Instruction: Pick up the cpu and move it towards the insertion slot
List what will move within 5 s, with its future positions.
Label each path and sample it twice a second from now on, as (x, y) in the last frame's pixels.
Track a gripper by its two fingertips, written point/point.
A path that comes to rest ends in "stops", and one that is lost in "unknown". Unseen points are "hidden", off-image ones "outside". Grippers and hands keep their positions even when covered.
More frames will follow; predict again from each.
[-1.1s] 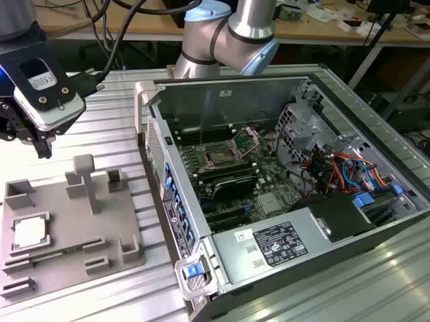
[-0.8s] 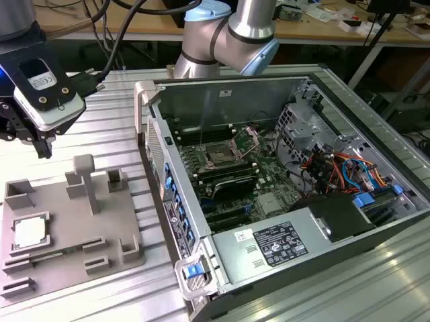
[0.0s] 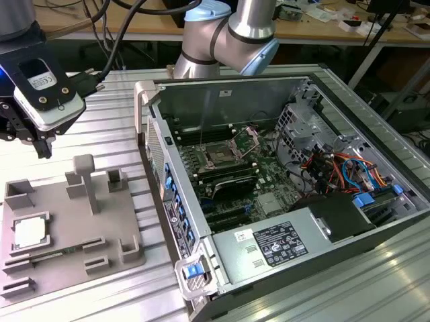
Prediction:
gripper: (46, 155)/(46, 155) (44, 156)/(43, 156) (41, 156)/(41, 156) (39, 156)/(39, 157) (37, 157)/(37, 157) (36, 157)/(35, 157) (35, 157)/(34, 157) (33, 157)/(33, 157) (33, 157)/(32, 157) (31, 158)/(31, 158) (29, 158)/(28, 158)

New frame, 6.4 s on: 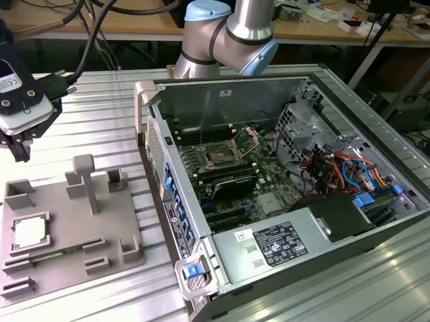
gripper: (25, 159)/(24, 159) (21, 159)/(21, 160) (16, 160)/(16, 160) (14, 161)/(13, 161) (12, 161)/(12, 161) (12, 161)/(12, 161) (14, 161)/(10, 161) (22, 160)/outside (17, 164)/outside (20, 169)/outside (20, 171)/outside

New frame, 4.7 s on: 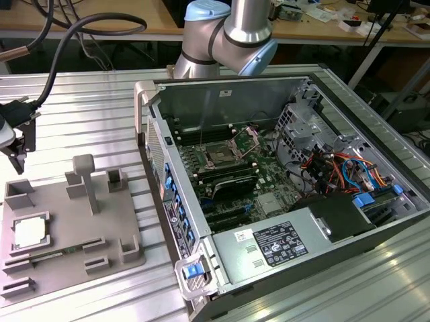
gripper: (20, 171)/outside (20, 171)/outside (20, 171)/outside (21, 173)/outside (22, 174)/outside (23, 175)/outside (23, 176)/outside (24, 177)/outside stops

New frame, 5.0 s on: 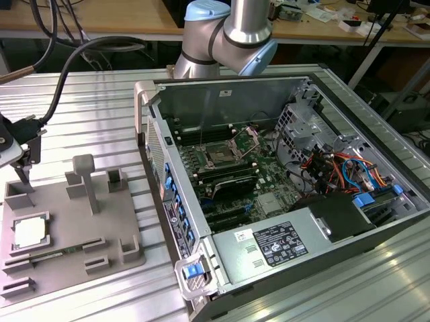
gripper: (25, 180)/outside (27, 185)/outside (28, 188)/outside (29, 191)/outside (31, 193)/outside (32, 196)/outside (34, 204)/outside (35, 207)/outside stops

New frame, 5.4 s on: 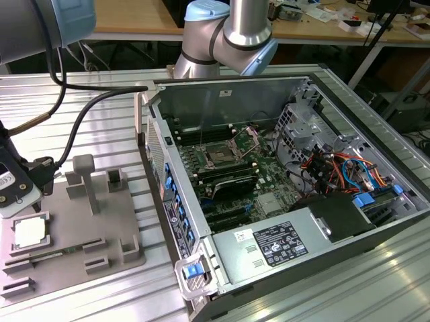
gripper: (38, 208)/outside (38, 208)/outside (38, 209)/outside (39, 211)/(0, 219) (41, 213)/(4, 222) (42, 215)/(5, 223) (43, 217)/(7, 225) (44, 218)/(7, 226) (44, 218)/(7, 226) (47, 218)/(5, 227) (48, 222)/(8, 231)

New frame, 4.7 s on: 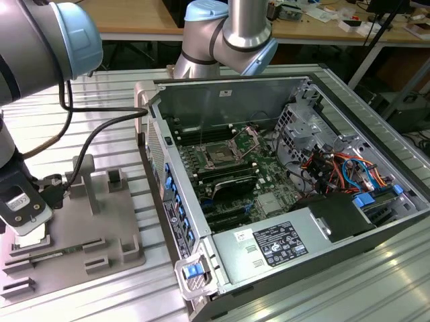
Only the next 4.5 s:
gripper: (47, 219)/(6, 228) (49, 223)/(8, 233) (50, 226)/(10, 235) (51, 228)/(12, 237) (52, 229)/(13, 238) (52, 229)/(13, 238) (50, 230)/(16, 238) stops

